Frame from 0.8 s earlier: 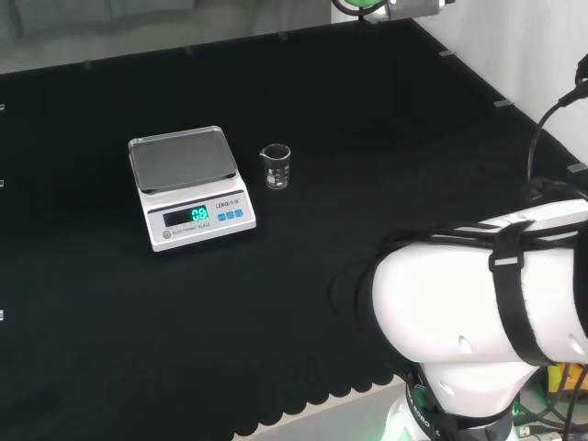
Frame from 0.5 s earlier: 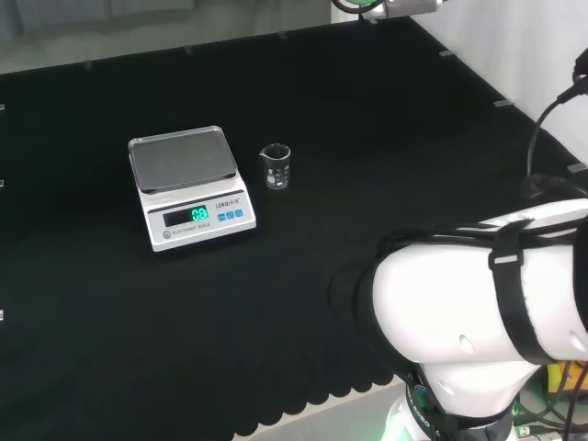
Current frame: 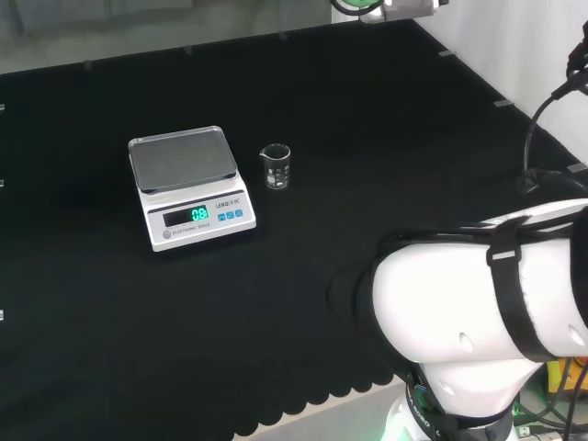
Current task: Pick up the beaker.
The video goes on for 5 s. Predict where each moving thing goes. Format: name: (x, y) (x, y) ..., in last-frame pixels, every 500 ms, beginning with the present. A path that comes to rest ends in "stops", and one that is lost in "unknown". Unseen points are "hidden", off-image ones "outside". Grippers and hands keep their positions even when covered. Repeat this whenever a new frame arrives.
robot's hand: outside outside (281, 13) (267, 47) (259, 72) (260, 87) (257, 120) (259, 134) (266, 145) (269, 149) (268, 157)

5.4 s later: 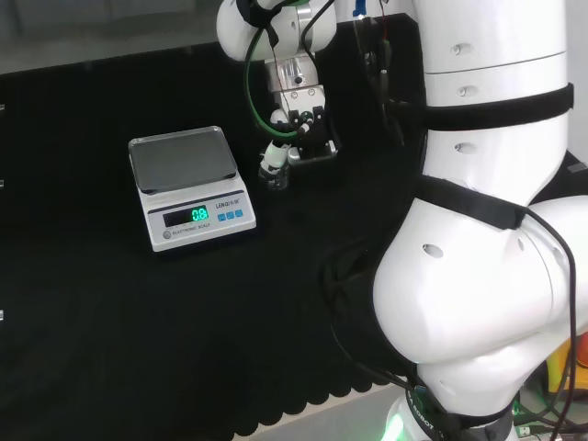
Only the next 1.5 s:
small glass beaker: (276, 166) (275, 170) (276, 163) (278, 153)
robot's hand: (271, 162) (274, 167) (274, 160) (276, 136)

